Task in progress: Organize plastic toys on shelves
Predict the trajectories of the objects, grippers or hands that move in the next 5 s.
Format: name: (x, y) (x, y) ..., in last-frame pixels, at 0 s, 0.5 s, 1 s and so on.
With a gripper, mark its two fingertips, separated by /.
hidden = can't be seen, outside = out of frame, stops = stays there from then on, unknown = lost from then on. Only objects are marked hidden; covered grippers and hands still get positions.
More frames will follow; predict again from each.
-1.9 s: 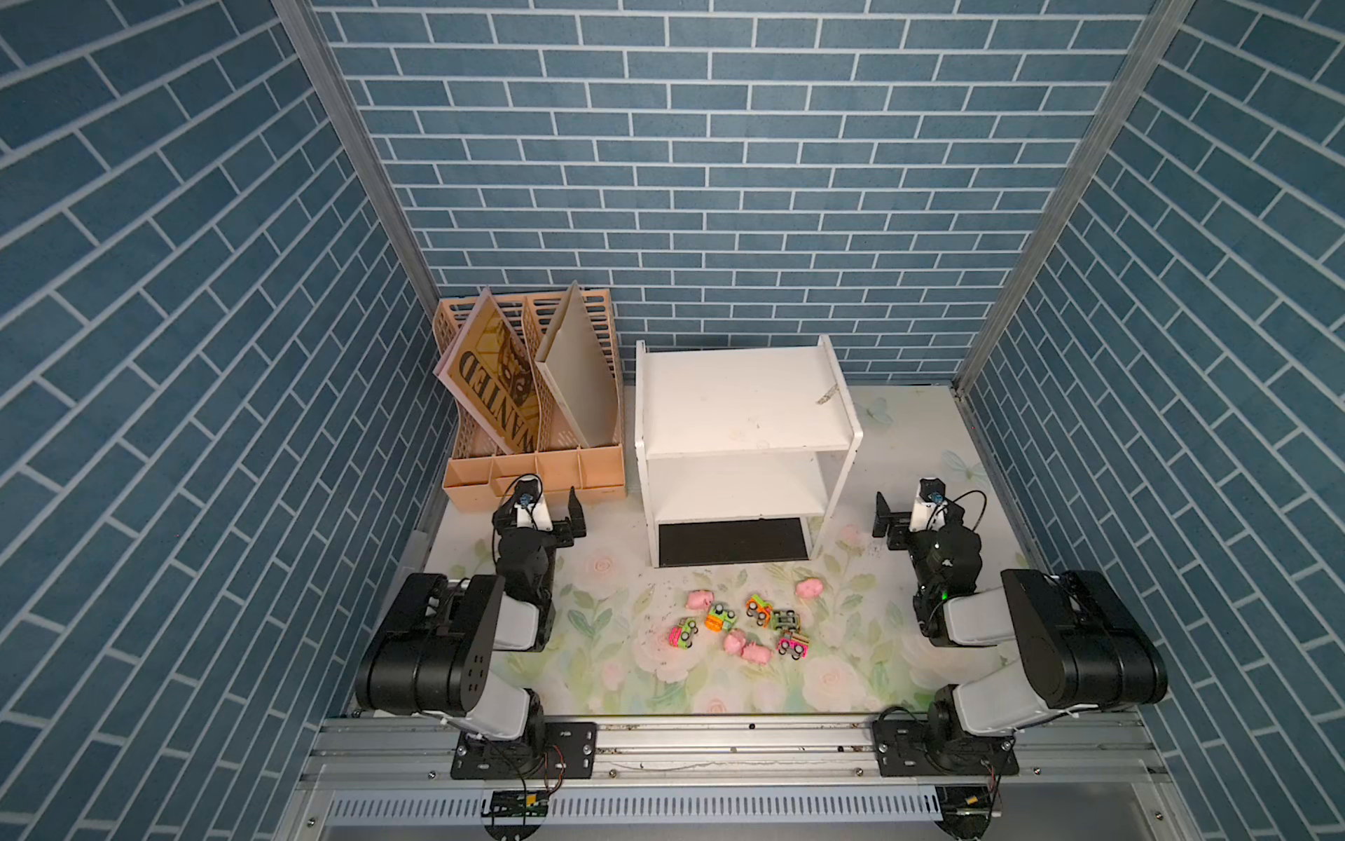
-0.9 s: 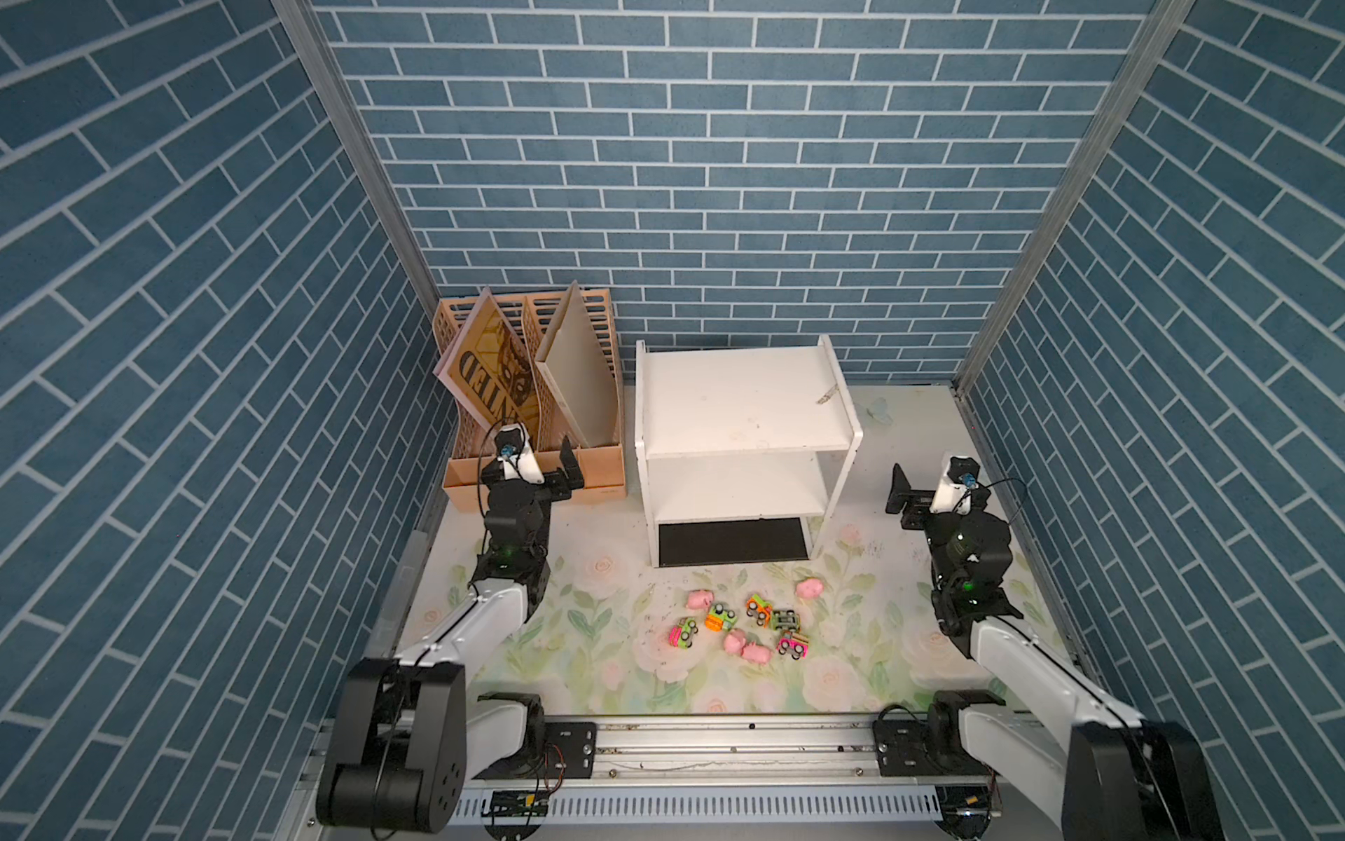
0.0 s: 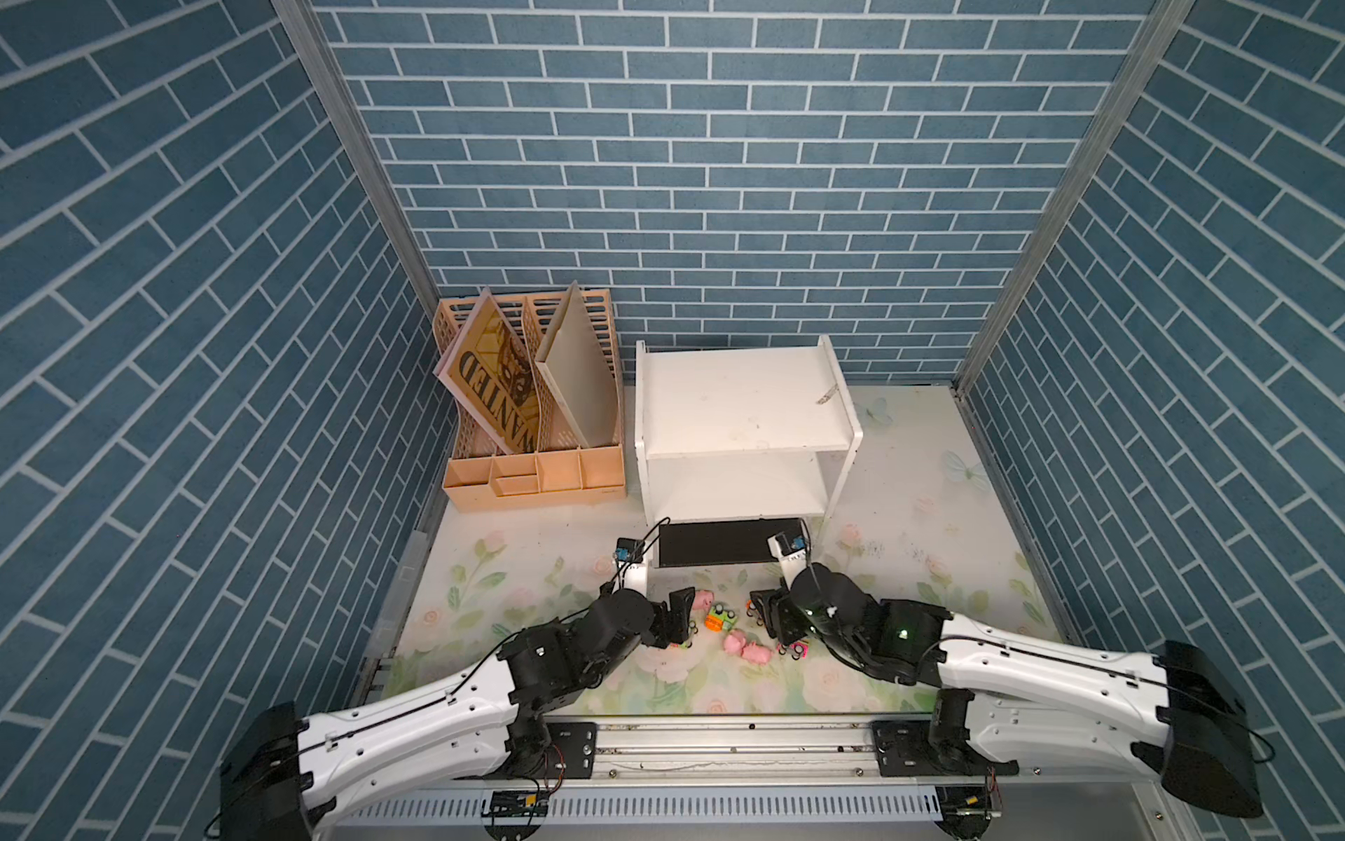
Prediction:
robot's left gripper: (648, 584)/(694, 592) (669, 618)/(698, 622) (666, 628)/(689, 630) (665, 631)/(688, 633) (675, 631)/(704, 637) (676, 637)/(709, 648) (655, 632)/(690, 641) (633, 618)/(672, 620) (632, 600)/(671, 600) (609, 593)/(649, 589) (607, 595)/(648, 591)
robot's right gripper: (752, 595)/(780, 582) (725, 609)/(751, 597) (724, 610)/(750, 600) (723, 614)/(750, 602) (722, 617)/(750, 605) (725, 617)/(753, 606) (726, 617)/(754, 606) (722, 624)/(749, 611) (681, 619)/(709, 599) (661, 606)/(683, 595) (669, 607)/(691, 598)

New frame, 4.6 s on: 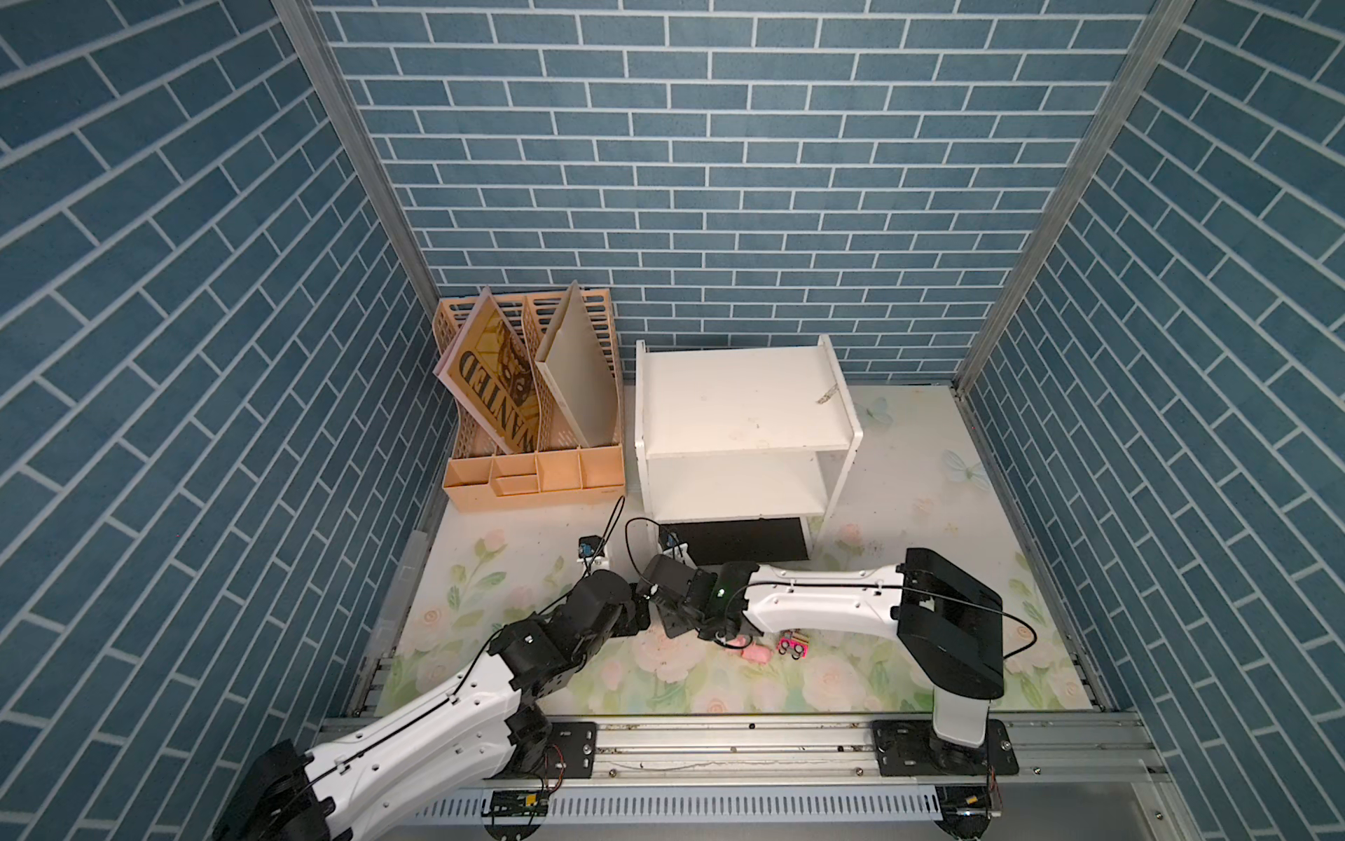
robot's left gripper: (608, 594)/(648, 590) (607, 595)/(648, 591) (607, 595)/(648, 591) (612, 585)/(651, 583) (617, 543)/(662, 547) (621, 531)/(668, 543) (644, 528)/(689, 541) (631, 499)/(678, 503) stops
robot's right gripper: (664, 606)/(686, 596) (668, 607)/(689, 599) (669, 607)/(683, 602) (680, 597)/(695, 591) (746, 470)/(765, 468) (772, 411)/(791, 409) (787, 406)/(806, 404) (819, 388)/(838, 387) (808, 387)/(826, 385) (816, 383)/(835, 382) (814, 378)/(838, 376)

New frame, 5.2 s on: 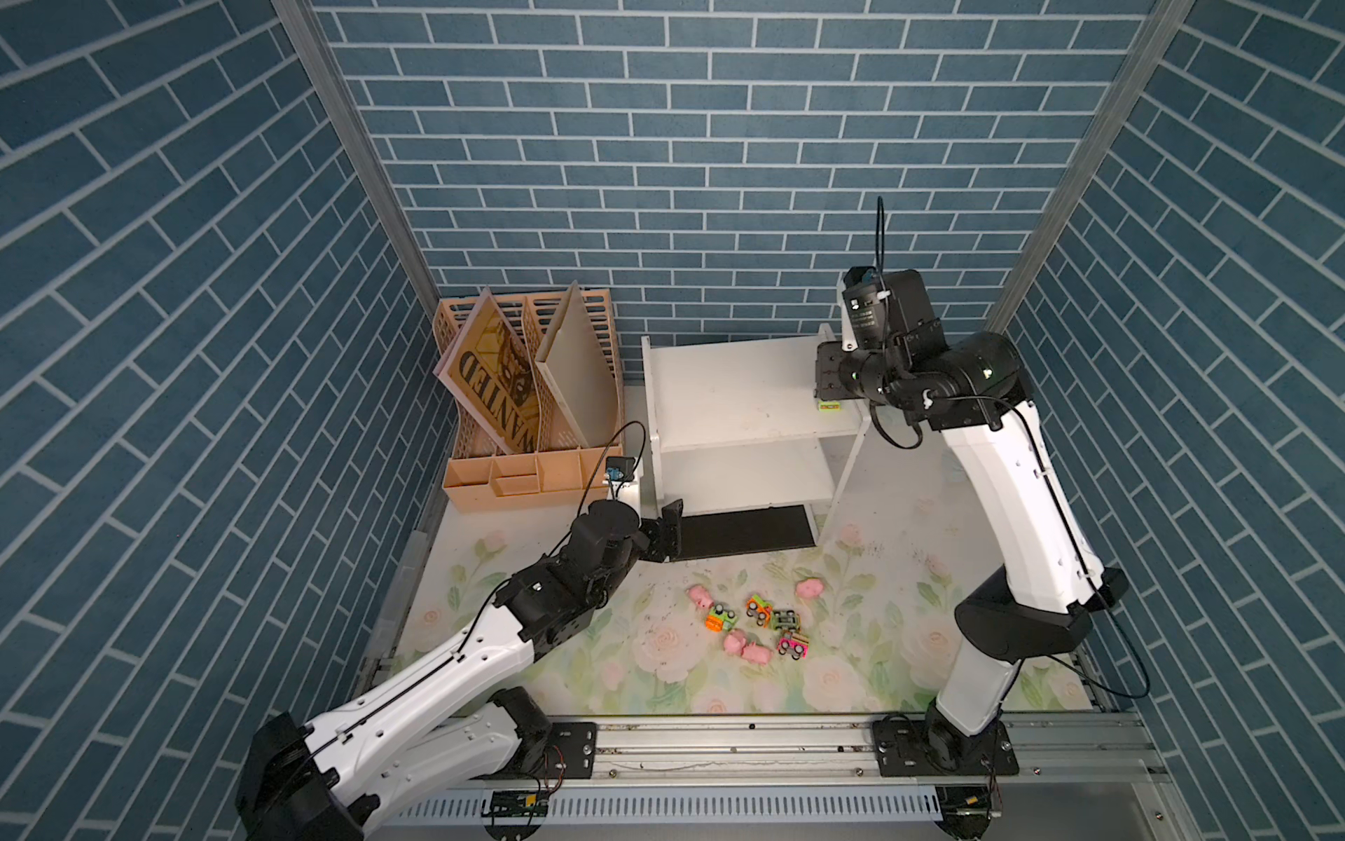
robot's left gripper: (633, 498)/(681, 503) (646, 532)/(690, 541) (648, 581)/(690, 586) (625, 586)/(668, 585) (624, 587)/(667, 586) (623, 588)/(666, 586) (617, 593)/(660, 591) (612, 594)/(655, 591) (620, 596)/(659, 595) (630, 593)/(669, 594) (664, 587)/(696, 595)
robot's right gripper: (819, 363)/(842, 361) (772, 497)/(791, 488) (739, 612)/(752, 603) (706, 613)/(720, 604) (708, 624)/(725, 613) (705, 616)/(726, 602) (689, 605)/(711, 590) (680, 622)/(700, 606) (708, 598)/(722, 590) (711, 606)/(725, 597) (721, 623)/(735, 615)

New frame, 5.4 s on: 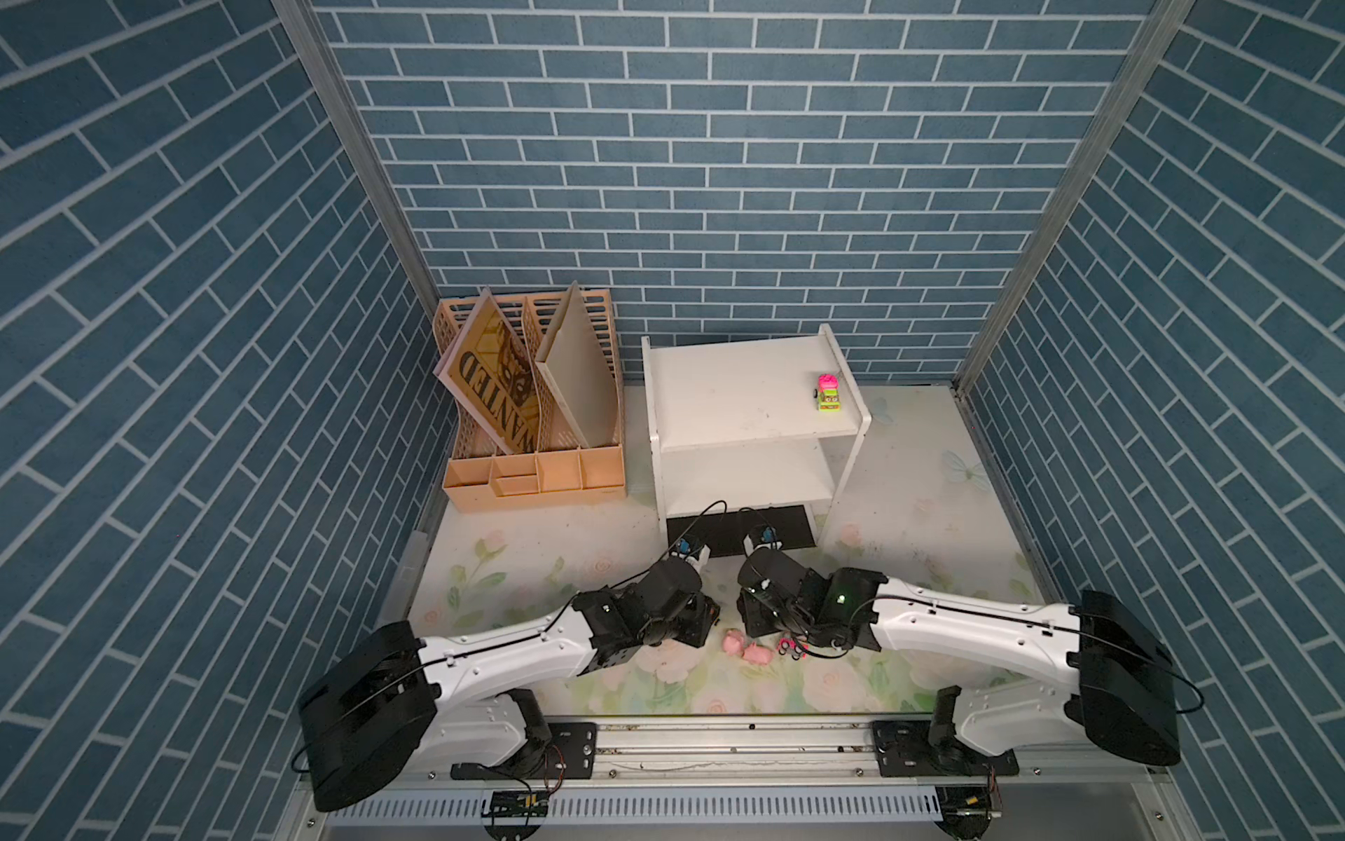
robot's left gripper: (702, 605)/(719, 611) (700, 612)/(728, 620) (693, 595)/(722, 600) (622, 571)/(656, 569) (610, 575)/(645, 573) (604, 574)/(639, 571) (617, 573)/(652, 571) (632, 576)/(666, 575) stops
robot's right gripper: (737, 605)/(755, 602) (749, 613)/(767, 610) (724, 605)/(747, 603) (693, 604)/(715, 613) (703, 614)/(726, 625) (709, 611)/(723, 617) (726, 536)/(744, 536) (788, 385)/(807, 383) (783, 383)/(800, 379) (780, 396)/(797, 392) (777, 397)/(800, 391)

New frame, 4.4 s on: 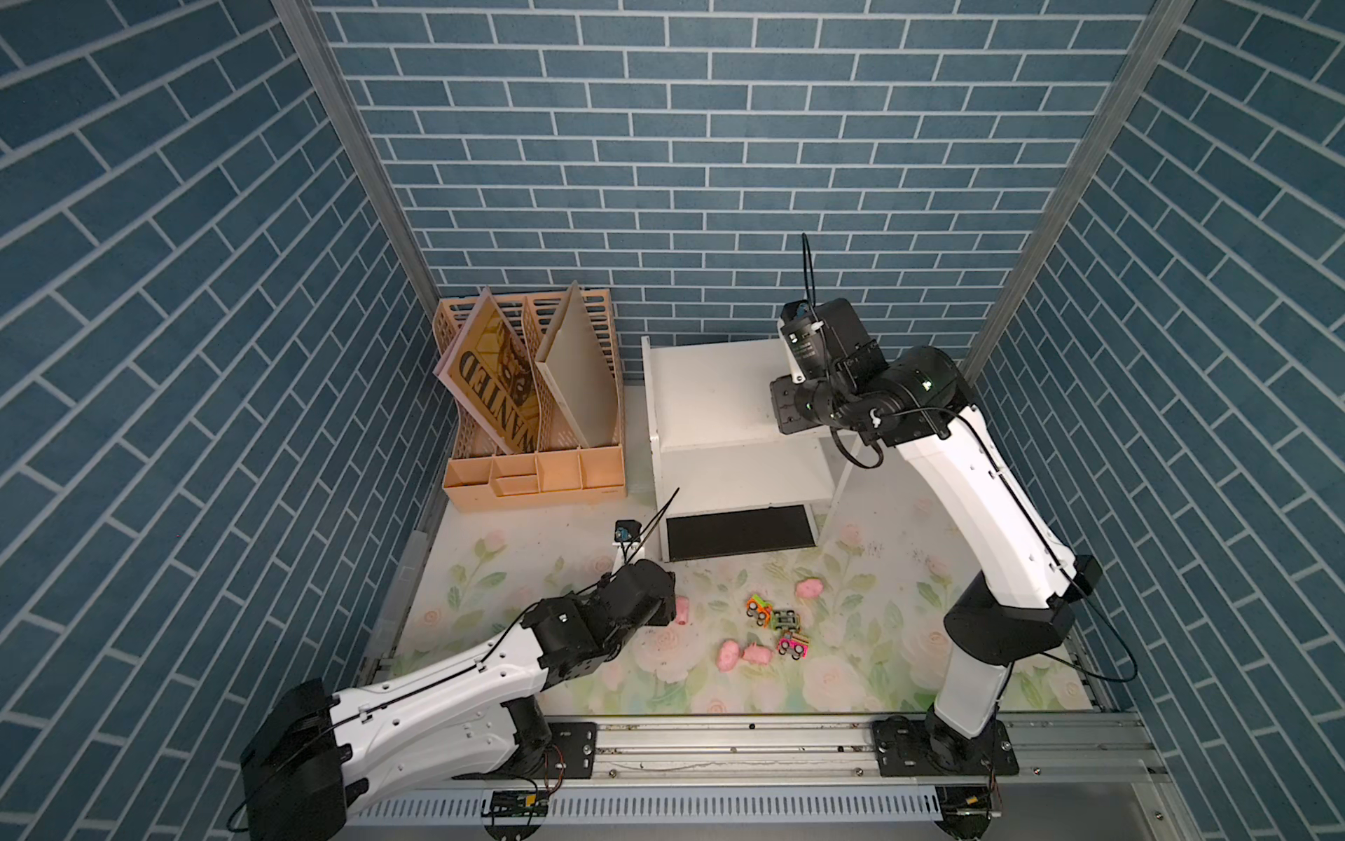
robot's left gripper: (640, 577)/(674, 577) (638, 578)/(672, 579) (637, 577)/(673, 577) (658, 579)/(692, 582) (683, 588)/(715, 594) (683, 588)/(715, 594) (683, 588)/(715, 594) (683, 588)/(715, 594) (682, 588)/(714, 594) (697, 590)/(729, 601) (785, 621)/(815, 648)
robot's right gripper: (780, 396)/(797, 392) (777, 397)/(799, 391) (789, 381)/(811, 376) (801, 551)/(819, 544) (800, 643)/(818, 636) (792, 653)/(810, 646) (789, 666)/(809, 658) (796, 646)/(816, 640) (796, 661)/(816, 655) (809, 672)/(829, 667) (845, 597)/(868, 599)

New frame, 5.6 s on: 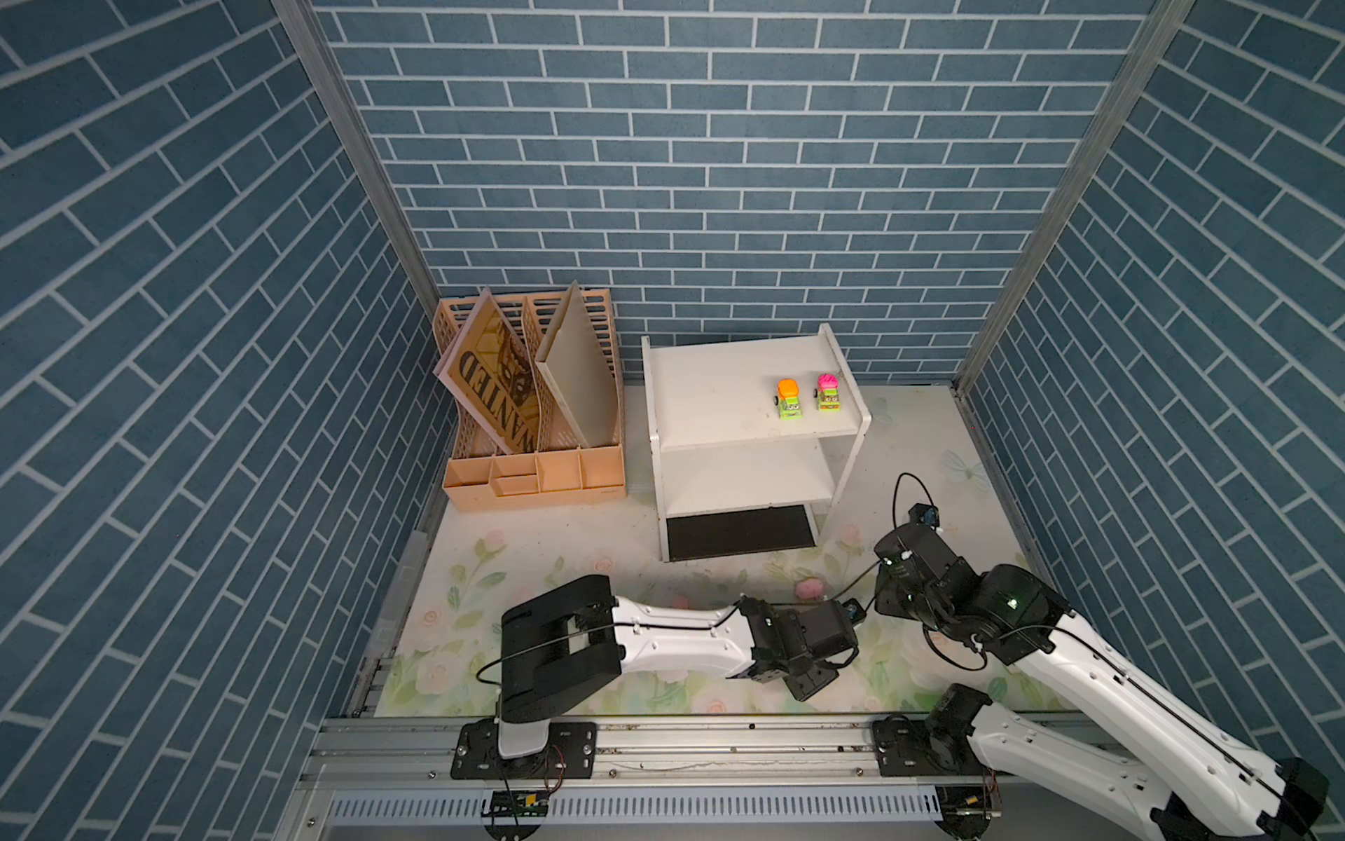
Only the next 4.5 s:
robot's left gripper: (802, 642)/(823, 674) (795, 639)/(809, 664) (795, 644)/(803, 660) (811, 560)/(827, 572) (807, 420)/(828, 417) (760, 406)/(778, 401) (746, 406)/(764, 402) stops

